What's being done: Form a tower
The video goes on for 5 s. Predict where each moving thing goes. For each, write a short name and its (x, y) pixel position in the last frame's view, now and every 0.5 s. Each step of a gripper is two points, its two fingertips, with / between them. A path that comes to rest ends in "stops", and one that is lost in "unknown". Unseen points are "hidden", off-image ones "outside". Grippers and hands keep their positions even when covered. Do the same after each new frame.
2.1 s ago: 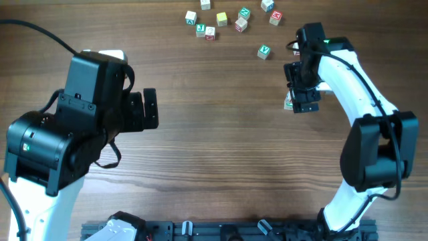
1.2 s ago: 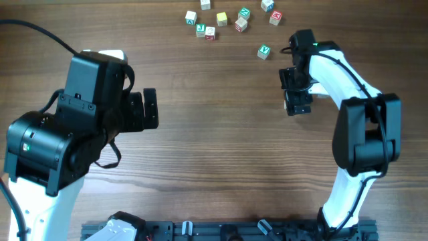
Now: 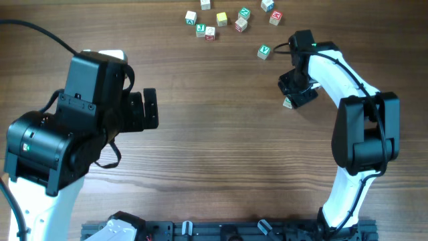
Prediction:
robot's right gripper: (286, 95)/(294, 106) (287, 97)/(295, 107) (282, 92)/(301, 112) (280, 79)/(309, 92) (279, 98)/(306, 94) (286, 98)/(298, 96) (289, 99)/(297, 99) (287, 93)/(294, 99) (285, 89)/(292, 94) (286, 98)/(293, 102) (286, 96)/(293, 99)

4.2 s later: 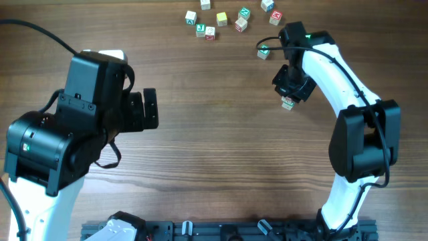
robot's right gripper: (285, 95)/(292, 100) (286, 98)/(293, 102) (286, 94)/(294, 97) (286, 97)/(294, 100) (286, 98)/(294, 100) (288, 98)/(296, 101) (286, 98)/(296, 102) (275, 92)/(304, 104) (274, 97)/(299, 107) (281, 99)/(293, 104) (273, 97)/(301, 108)

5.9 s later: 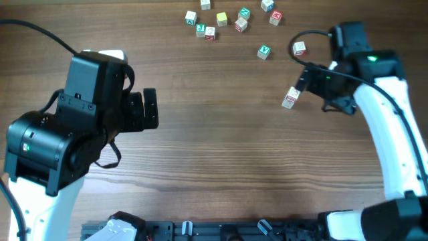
robot's right gripper: (302, 86)/(335, 102) (309, 98)/(343, 113) (316, 105)/(350, 120) (322, 103)/(345, 115) (333, 110)/(333, 110) (343, 124)/(344, 124) (324, 126)/(324, 126) (304, 121)/(304, 121) (337, 106)/(337, 106) (301, 123)/(301, 123) (303, 115)/(303, 115)

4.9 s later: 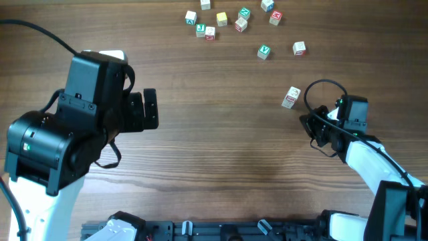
robot's right gripper: (301, 118)/(302, 118) (307, 111)/(307, 111) (303, 108)/(303, 108) (297, 107)/(297, 107) (297, 107)/(297, 107) (297, 105)/(297, 106) (298, 105)/(298, 106) (295, 104)/(295, 105) stops

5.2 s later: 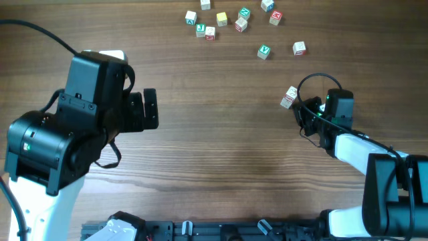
robot's right gripper: (294, 106)/(294, 107) (293, 106)/(293, 106) (293, 106)/(293, 106) (288, 104)/(288, 104) (288, 108)/(288, 109) (289, 108)/(289, 108) (289, 107)/(289, 107) (288, 106)/(288, 106) (287, 106)/(287, 106) (279, 108)/(279, 108) (306, 88)/(328, 97)

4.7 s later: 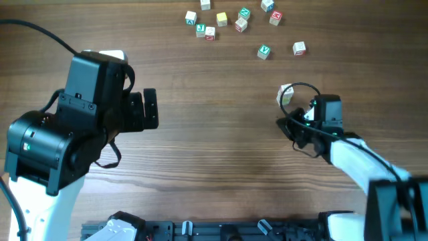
robot's right gripper: (279, 122)/(279, 123) (296, 73)/(331, 80) (270, 95)/(300, 93) (271, 97)/(295, 94) (272, 99)/(290, 96) (276, 99)/(286, 98) (275, 101)/(289, 99) (268, 100)/(297, 98) (300, 72)/(342, 71) (348, 129)/(399, 130) (332, 117)/(374, 115)

